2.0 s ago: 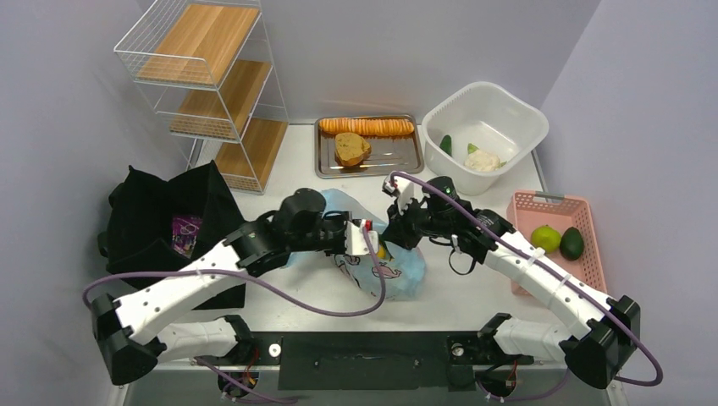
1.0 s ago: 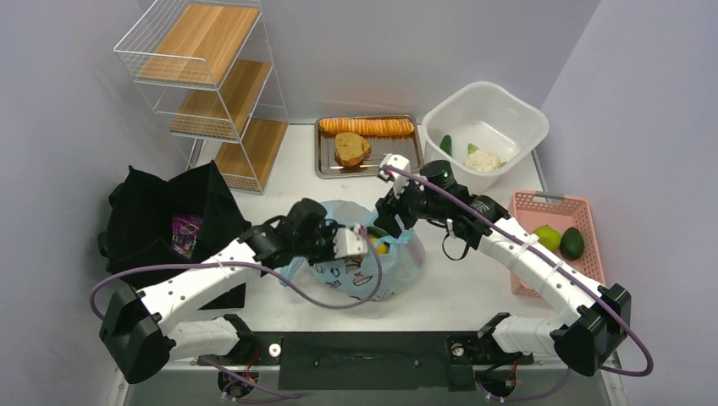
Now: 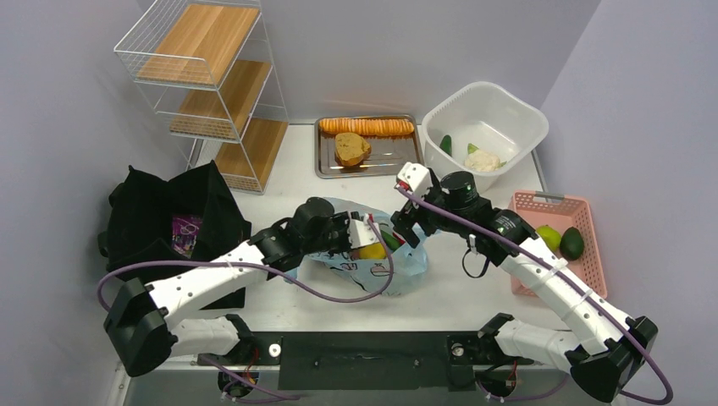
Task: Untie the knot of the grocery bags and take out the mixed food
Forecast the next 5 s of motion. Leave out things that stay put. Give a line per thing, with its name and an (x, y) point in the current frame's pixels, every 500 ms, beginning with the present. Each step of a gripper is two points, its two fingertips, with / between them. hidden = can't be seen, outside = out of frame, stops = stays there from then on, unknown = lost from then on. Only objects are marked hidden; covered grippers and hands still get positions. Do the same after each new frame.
large golden muffin-shaped bread: hidden hidden hidden hidden (347, 233) (362, 224) (366, 199) (367, 176) (373, 155) (399, 125) (393, 131)
long green chili pepper: (387, 239) (385, 239) (382, 236) (379, 233) (377, 232) (379, 236) (375, 235) stops
robot's left gripper: (357, 227)/(359, 236) (350, 210)/(356, 232) (345, 199)/(355, 224) (342, 202)/(351, 223) (348, 216)/(351, 227) (366, 208)/(366, 210) (359, 190)/(360, 192) (355, 153)/(357, 155) (343, 136)/(358, 152) (278, 115)/(303, 124) (279, 123)/(304, 132)
robot's right gripper: (395, 227)/(415, 198) (402, 216)/(425, 193) (401, 218)/(422, 194) (400, 218)/(421, 195) (400, 218)/(421, 195) (400, 218)/(422, 194) (402, 186)/(429, 163) (382, 182)/(408, 158) (385, 164)/(388, 163) (406, 135)/(409, 137) (394, 142)/(396, 145)

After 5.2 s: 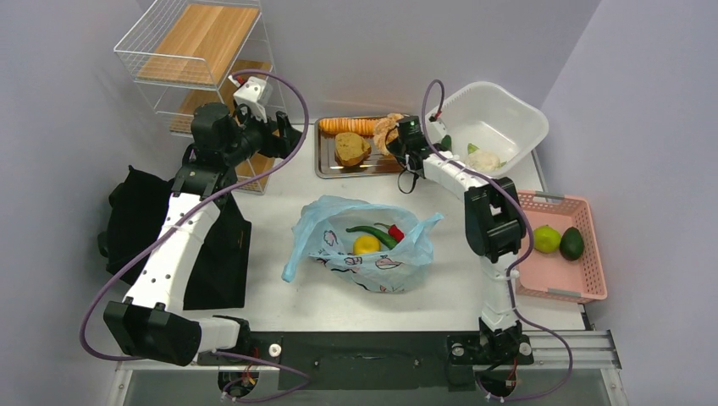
yellow pear: hidden hidden hidden hidden hidden (388, 257) (385, 253) (374, 249) (367, 232) (371, 210) (386, 186)
robot's left gripper: (279, 125)/(304, 134) (279, 127)/(303, 137) (289, 150)/(309, 168) (347, 228)/(347, 229) (331, 222)/(332, 224) (324, 242)/(330, 248) (317, 253)/(319, 255) (316, 255)/(318, 257) (316, 254)/(318, 257) (315, 253)/(317, 256) (314, 241)/(316, 244)
robot's right gripper: (392, 145)/(394, 148) (384, 139)/(394, 154) (374, 145)/(391, 166) (390, 154)/(409, 150) (392, 251)/(393, 245) (407, 284)/(412, 250) (392, 259)/(402, 231) (387, 266)/(396, 238) (378, 263)/(385, 239) (372, 240)/(376, 231) (388, 182)/(396, 174)

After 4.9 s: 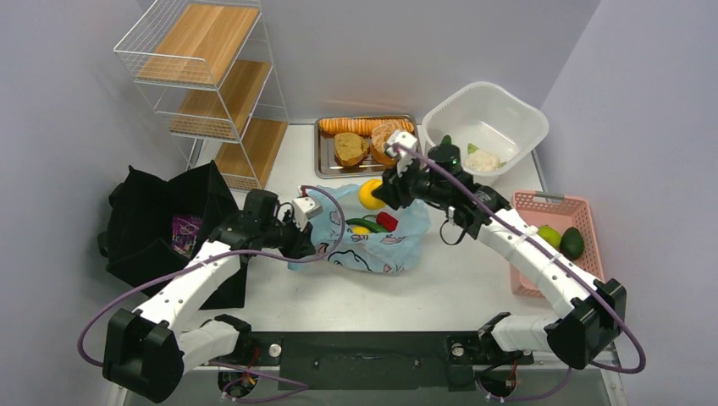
light blue plastic grocery bag: (363, 231) (365, 236) (365, 240) (365, 241) (365, 241) (363, 240) (360, 242) (354, 242) (356, 237) (360, 235) (362, 234)
yellow pear: (374, 194) (451, 198) (540, 215) (561, 218) hidden (555, 216) stops
robot's left gripper: (314, 248)/(316, 251) (316, 240)/(319, 242) (321, 239)/(323, 241) (323, 238)/(325, 240) (323, 238)/(324, 239) (323, 261)/(323, 262) (307, 281)/(307, 282) (304, 285)/(304, 286) (302, 284)/(302, 285) (308, 276)/(308, 277) (324, 232)/(325, 257)
robot's right gripper: (374, 191)/(381, 182) (450, 176)/(460, 172) (565, 208)/(578, 210) (557, 204)/(582, 207) (477, 172)/(502, 160) (391, 238)/(393, 232) (368, 250)/(374, 230) (359, 254)/(370, 227) (365, 241)/(367, 236) (375, 231)/(378, 222) (361, 230)/(364, 223)

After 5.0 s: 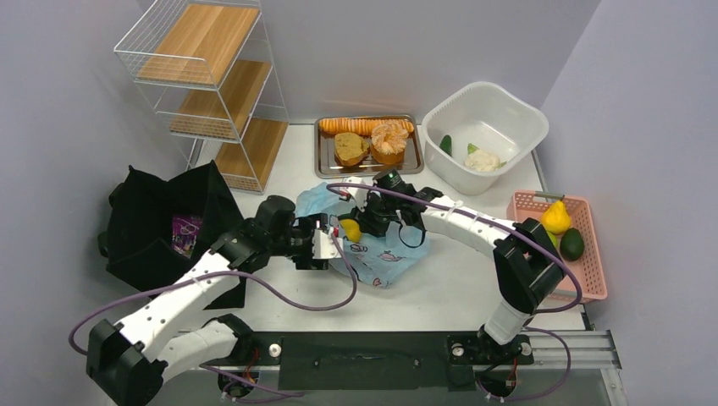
light blue plastic grocery bag: (362, 234) (359, 241) (349, 253) (351, 260) (350, 253) (353, 244) stops
yellow lemon: (350, 231) (349, 233) (346, 244) (346, 249) (348, 239) (429, 180) (512, 205) (555, 247) (562, 277) (568, 279) (575, 281)
robot's left gripper: (327, 230)/(327, 256) (321, 266)/(321, 267) (313, 297)/(312, 298) (316, 294)/(315, 295) (317, 289)/(317, 290) (320, 283)/(319, 284) (321, 281)/(320, 283) (321, 283)/(320, 284) (321, 282)/(320, 284) (321, 280)/(321, 282) (325, 274)/(325, 276)
robot's right gripper: (361, 230)/(364, 222) (365, 225)/(369, 217) (347, 244)/(355, 221) (338, 255)/(348, 227) (344, 248)/(351, 227) (414, 197)/(430, 183) (557, 245)/(584, 250) (562, 271)/(590, 274) (557, 265)/(596, 269) (485, 205)/(502, 193) (367, 235)/(370, 226)

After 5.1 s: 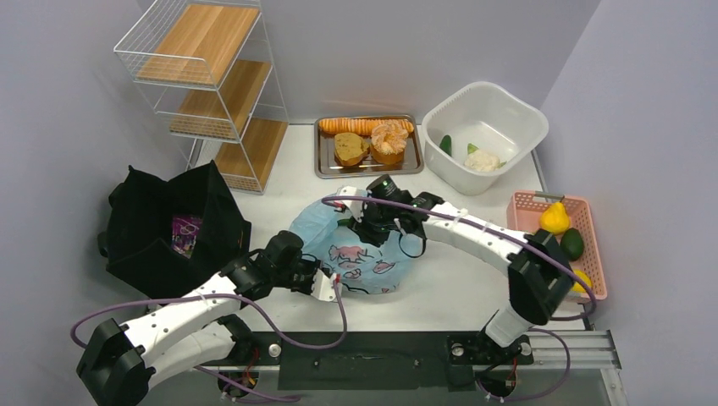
light blue plastic grocery bag: (355, 244) (359, 243) (359, 242) (361, 240) (368, 239) (352, 198) (344, 198) (338, 210) (337, 222) stops
long green chili pepper: (358, 227) hidden hidden (370, 233) (385, 240) (407, 159) (414, 166) (416, 201) (443, 153) hidden hidden
robot's left gripper: (326, 275)/(325, 276) (326, 278)/(326, 279) (328, 277)/(328, 279) (328, 276)/(328, 278) (328, 278)/(328, 279) (329, 277)/(329, 279) (329, 276)/(329, 277) (330, 278)/(330, 280) (317, 300)/(316, 301) (319, 296)/(319, 297) (321, 294)/(320, 295)
robot's right gripper: (363, 239)/(366, 231) (366, 240)/(374, 221) (369, 229)/(372, 222) (371, 240)/(375, 232) (408, 262)/(411, 253) (420, 172)/(427, 166) (415, 189)/(420, 184) (430, 246)/(432, 237) (451, 176)/(459, 171) (469, 120)/(497, 118) (373, 180)/(398, 166)

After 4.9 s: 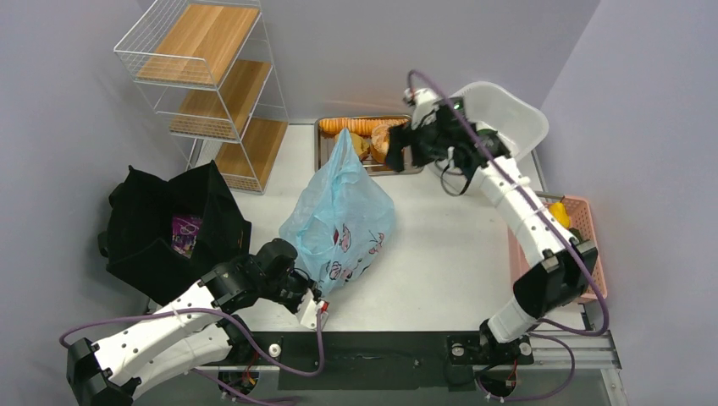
light blue plastic grocery bag: (338, 218) (339, 218) (339, 220) (354, 229) (364, 234) (362, 229) (362, 228) (361, 224) (361, 224) (355, 228) (337, 240)
red chili pepper: (337, 237) (338, 236) (342, 234) (362, 239) (371, 227) (367, 229) (367, 227) (366, 216) (372, 221) (369, 225) (369, 214)
robot's left gripper: (321, 294)/(320, 295) (322, 292)/(321, 293) (318, 290)/(318, 292) (323, 266)/(324, 283) (364, 262)/(365, 266) (330, 232)/(333, 234) (380, 241)/(381, 244) (346, 210)/(361, 223) (354, 212)/(369, 226) (361, 224)/(368, 234) (360, 215)/(366, 227)
robot's right gripper: (387, 162)/(414, 151) (345, 222)/(367, 208) (362, 221)/(364, 220) (384, 233)/(384, 232) (391, 243)/(392, 242) (405, 248)/(407, 247) (403, 245)/(405, 244) (406, 247)/(407, 246) (406, 249)/(407, 248) (409, 240)/(410, 239) (399, 222)/(415, 213)

